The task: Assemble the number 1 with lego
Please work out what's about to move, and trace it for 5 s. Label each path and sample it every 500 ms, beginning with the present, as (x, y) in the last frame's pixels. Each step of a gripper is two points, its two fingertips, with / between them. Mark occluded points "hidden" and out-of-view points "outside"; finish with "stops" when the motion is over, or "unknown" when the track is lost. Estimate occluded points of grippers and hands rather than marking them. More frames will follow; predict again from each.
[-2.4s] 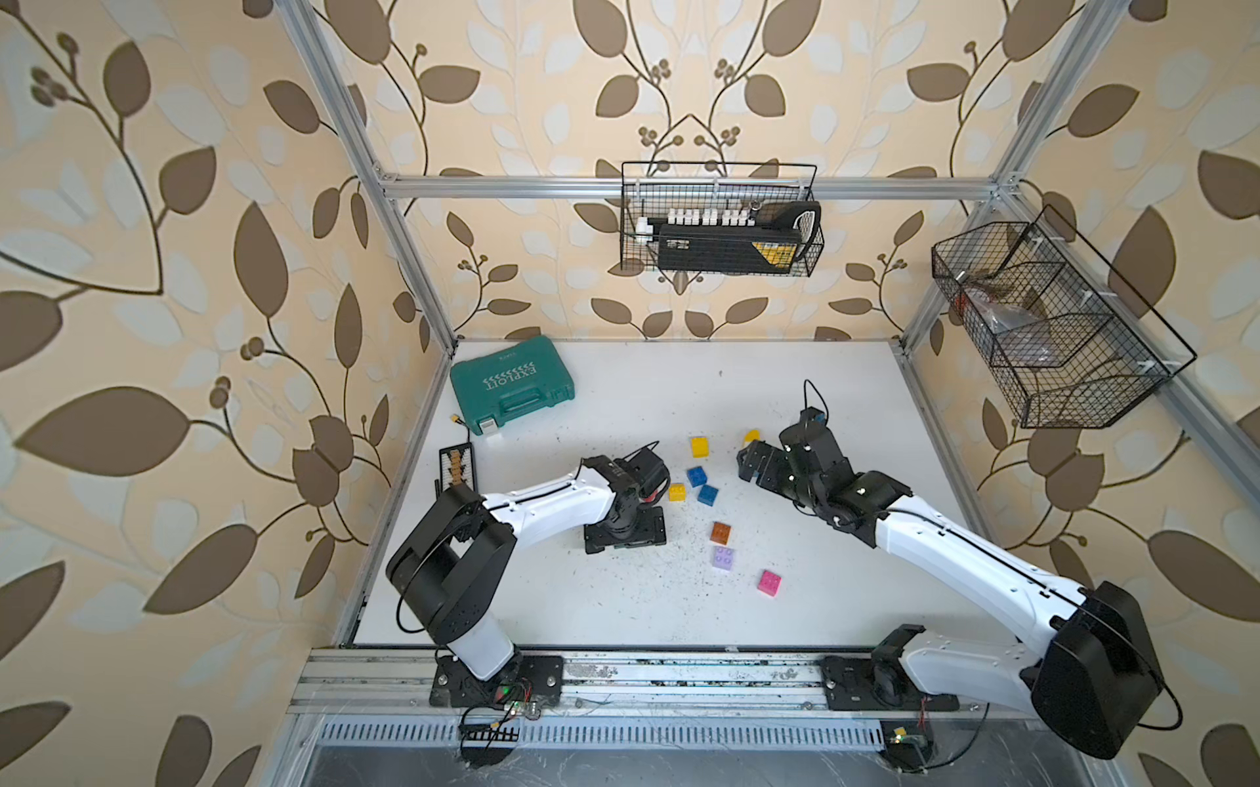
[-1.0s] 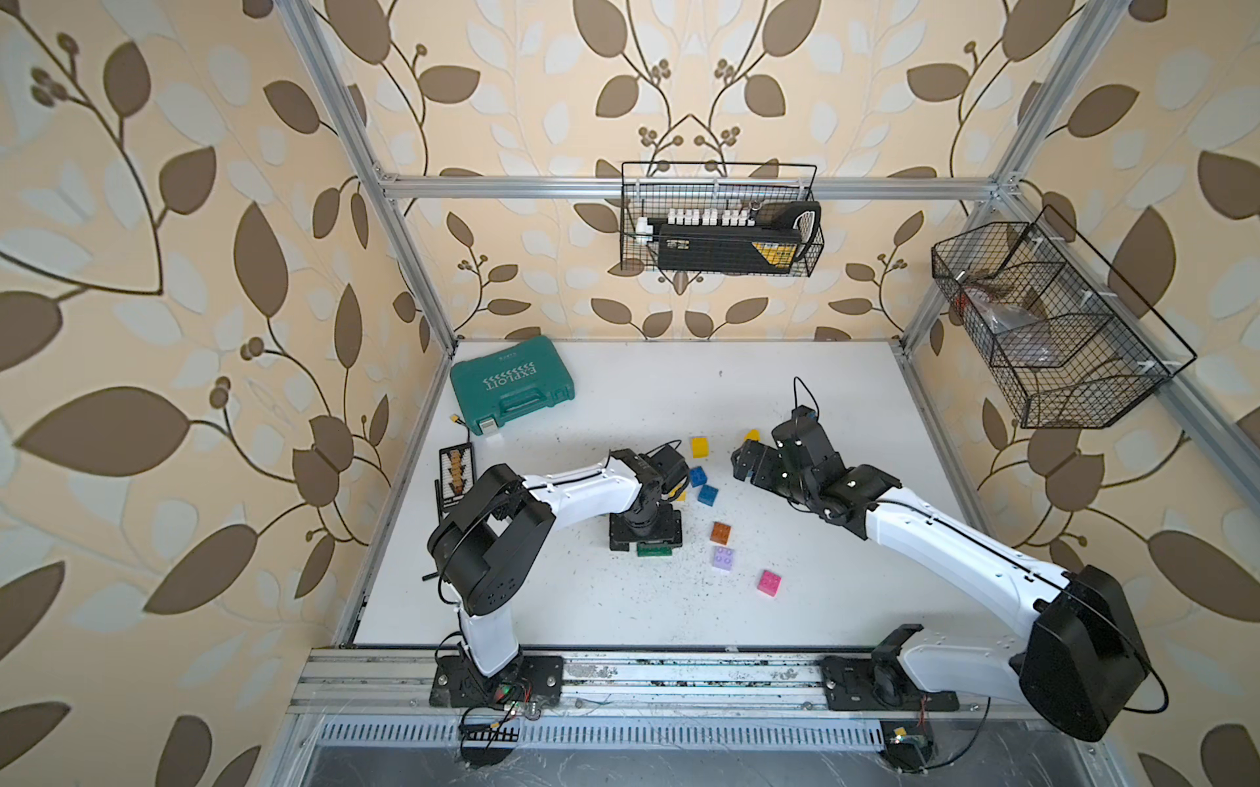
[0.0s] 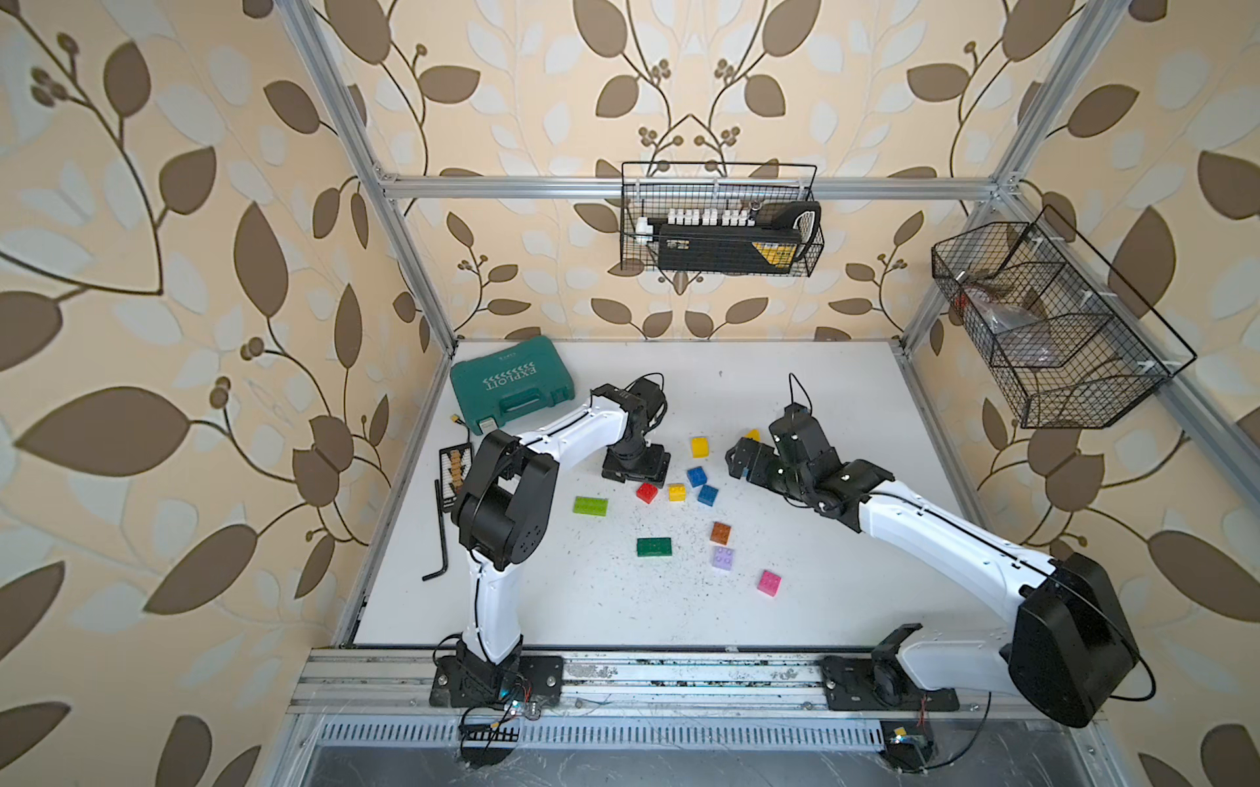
red square brick: (646, 492) (643, 490) (639, 491) (653, 511) (660, 533) (652, 547) stops
left gripper: (610, 478)/(658, 484) (618, 487)/(651, 493) (625, 490)/(648, 492) (641, 510)/(662, 511) (648, 532)/(670, 532) (640, 545)/(664, 545) stops

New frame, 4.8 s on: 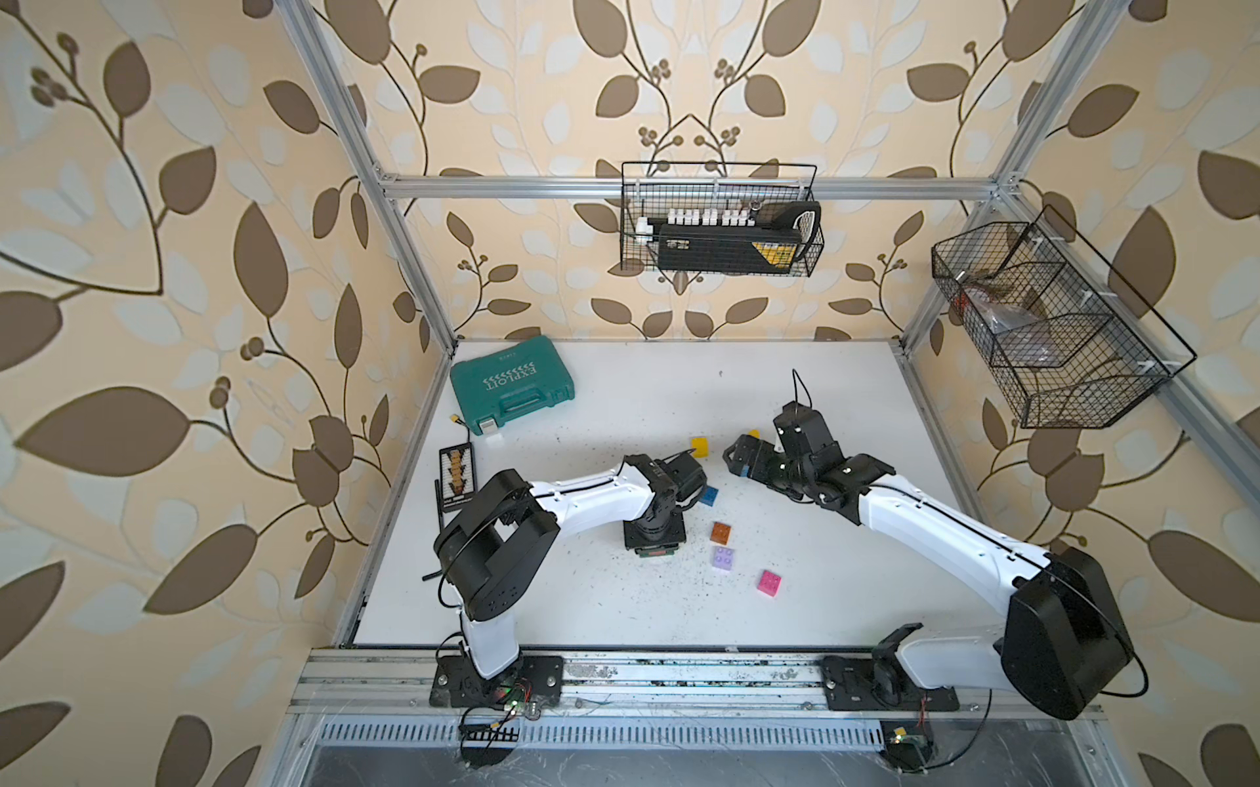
left gripper: (644, 551)/(667, 549) (641, 551)/(667, 547) (633, 551)/(664, 548) (632, 547)/(666, 545) (637, 541)/(676, 541) (632, 551)/(668, 547) (633, 545)/(666, 545) (642, 530)/(674, 535) (633, 513)/(680, 516) (630, 549)/(635, 519) (632, 555)/(625, 516)
right gripper: (732, 443)/(730, 470) (732, 443)/(730, 470) (732, 443)/(730, 470) (732, 443)/(730, 470) (732, 443)/(730, 470) (732, 443)/(730, 470) (732, 443)/(730, 471) (732, 444)/(730, 472) (737, 448)/(734, 475) (734, 478)/(728, 508) (716, 517)/(744, 542)

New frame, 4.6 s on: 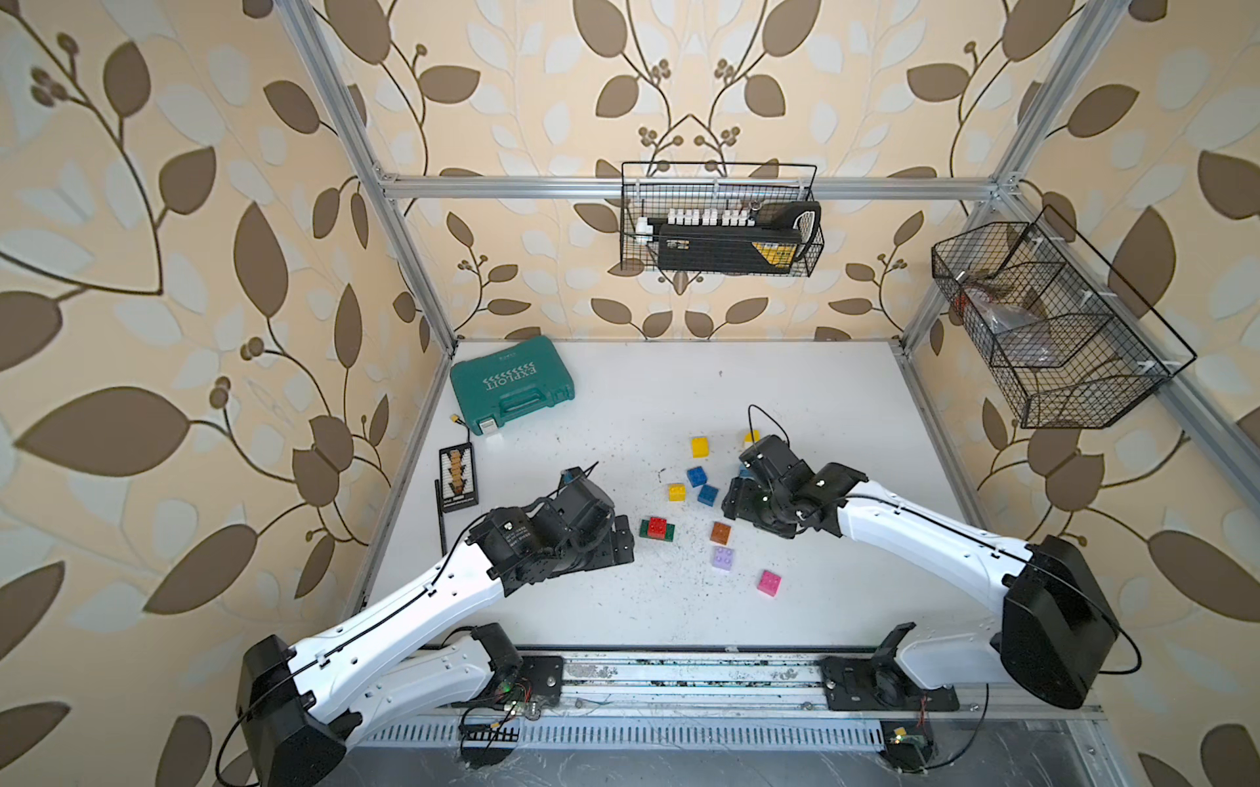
orange-brown square brick: (721, 533) hidden hidden (721, 533) (721, 533) (721, 533) hidden hidden (659, 529) stops
left gripper: (630, 559)/(624, 521) (633, 554)/(626, 515) (632, 554)/(624, 515) (629, 554)/(621, 515) (624, 554)/(616, 515) (618, 555)/(610, 517) (618, 555)/(610, 517) (612, 557)/(604, 519) stops
right gripper: (732, 486)/(727, 515) (712, 525)/(748, 548) (705, 532)/(749, 550) (705, 530)/(741, 542) (708, 532)/(736, 540) (711, 533)/(732, 539) (689, 517)/(711, 523) (652, 521)/(673, 525) (650, 530)/(672, 532) (647, 528)/(669, 532) (643, 522)/(672, 527)

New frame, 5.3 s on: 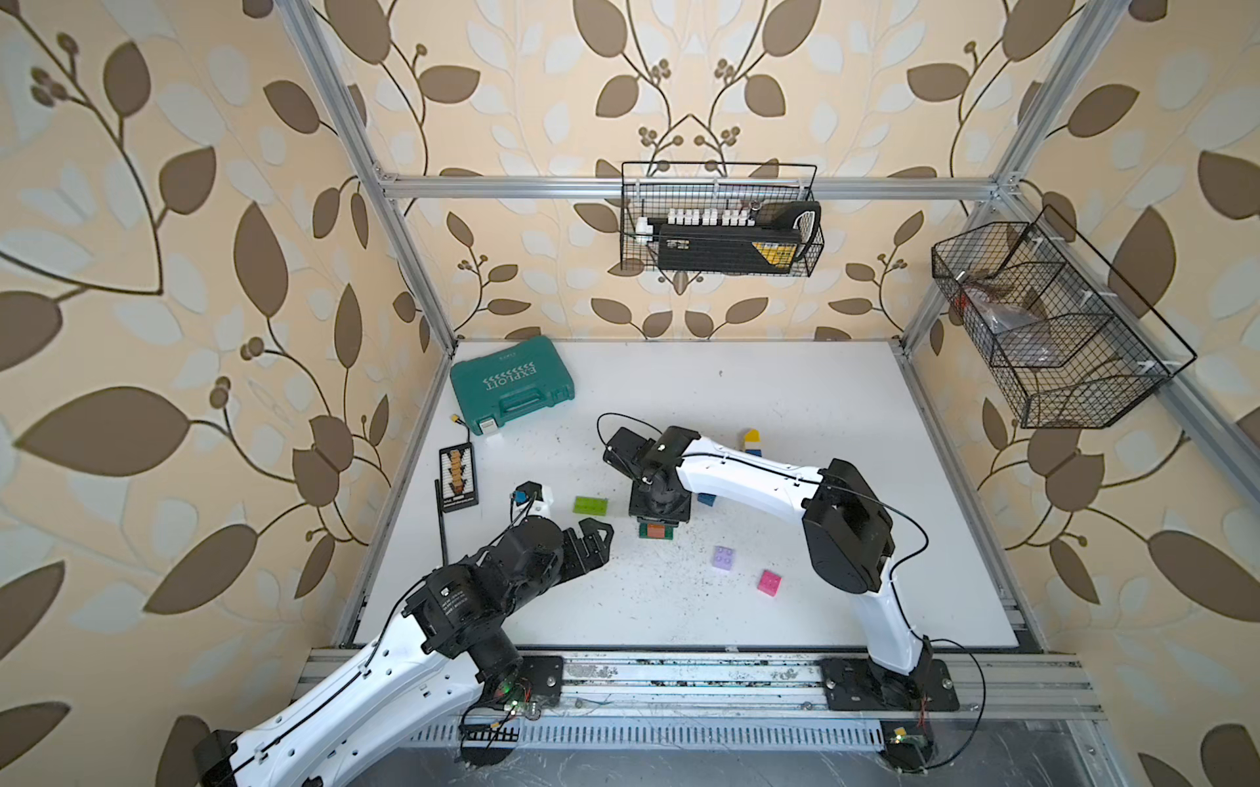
right gripper: (638, 517)/(679, 523) (640, 525)/(681, 531) (648, 527)/(699, 535) (691, 535)/(748, 551) (698, 545)/(748, 559) (706, 555)/(748, 567) (710, 558)/(733, 565) (686, 542)/(710, 548) (658, 522)/(681, 526) (641, 505)/(664, 509) (643, 497)/(666, 499)

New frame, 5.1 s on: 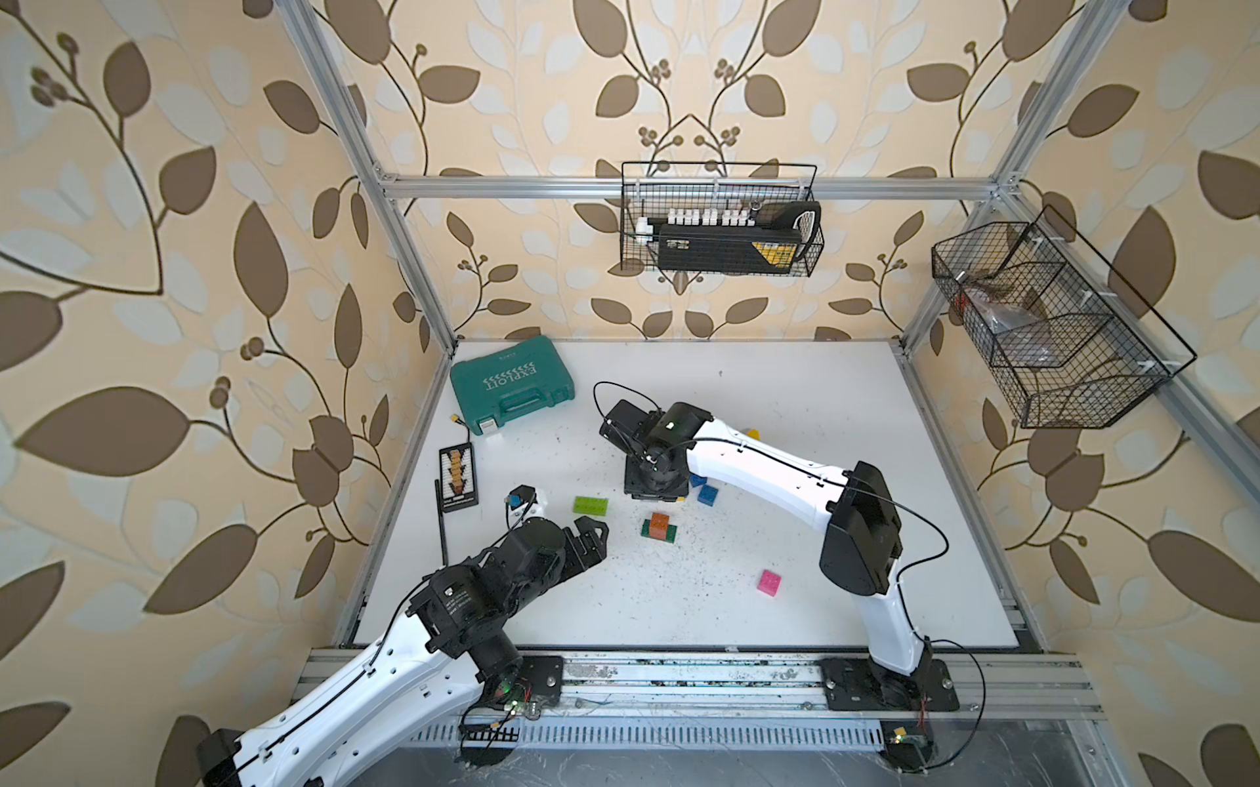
left gripper: (602, 557)/(593, 517) (606, 557)/(595, 519) (604, 557)/(593, 519) (601, 557)/(589, 517) (598, 558)/(586, 520) (595, 560)/(584, 521) (603, 553)/(590, 514) (616, 539)/(603, 503) (625, 530)/(612, 494) (629, 525)/(615, 490) (632, 521)/(618, 486)
right gripper: (644, 496)/(667, 498) (652, 519)/(673, 521) (650, 523)/(671, 527) (648, 521)/(671, 525) (646, 520)/(670, 524) (643, 519)/(672, 523) (671, 504)/(692, 514) (719, 479)/(722, 499) (739, 461)/(740, 483) (716, 453)/(740, 467) (693, 445)/(740, 451)

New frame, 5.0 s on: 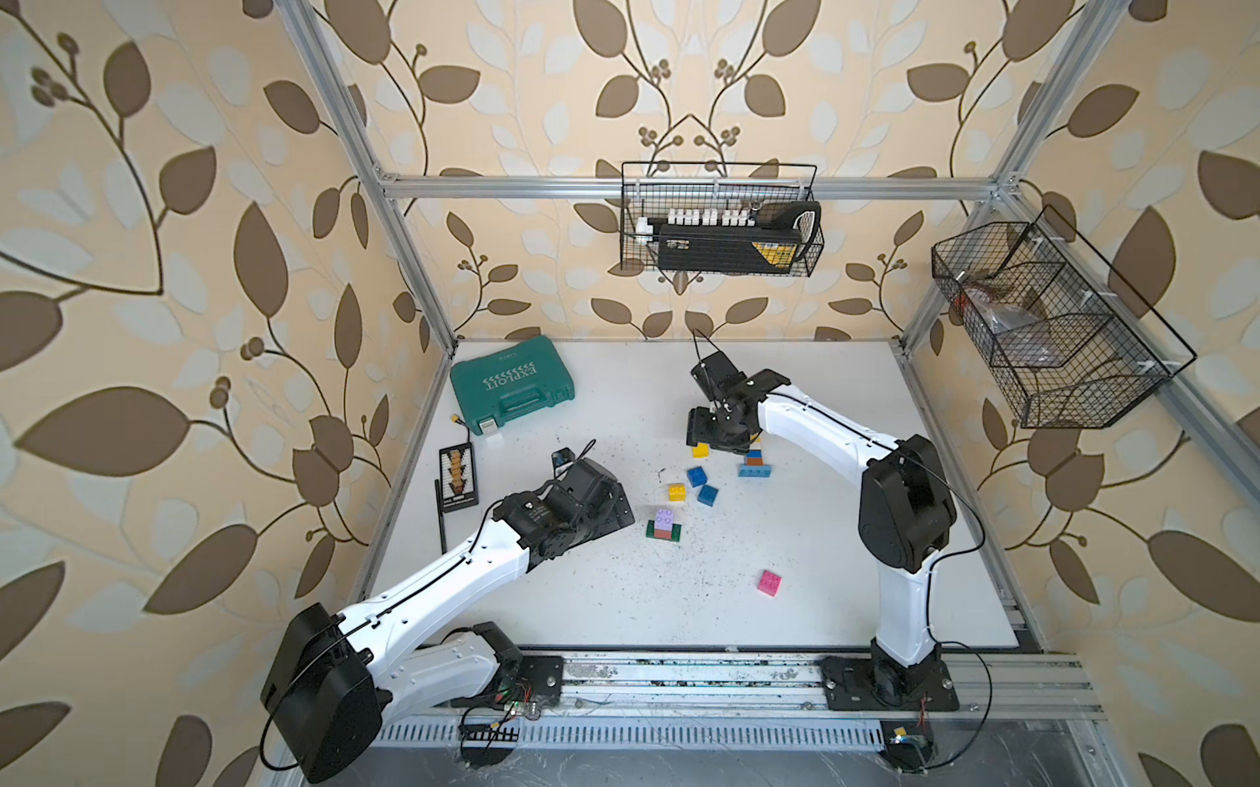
right gripper: (693, 445)/(740, 451) (680, 466)/(725, 477) (666, 487)/(711, 504) (654, 502)/(699, 523) (654, 476)/(695, 494) (648, 474)/(693, 486) (651, 481)/(690, 486) (658, 486)/(686, 488) (667, 485)/(688, 487) (675, 480)/(697, 482) (679, 482)/(701, 484)

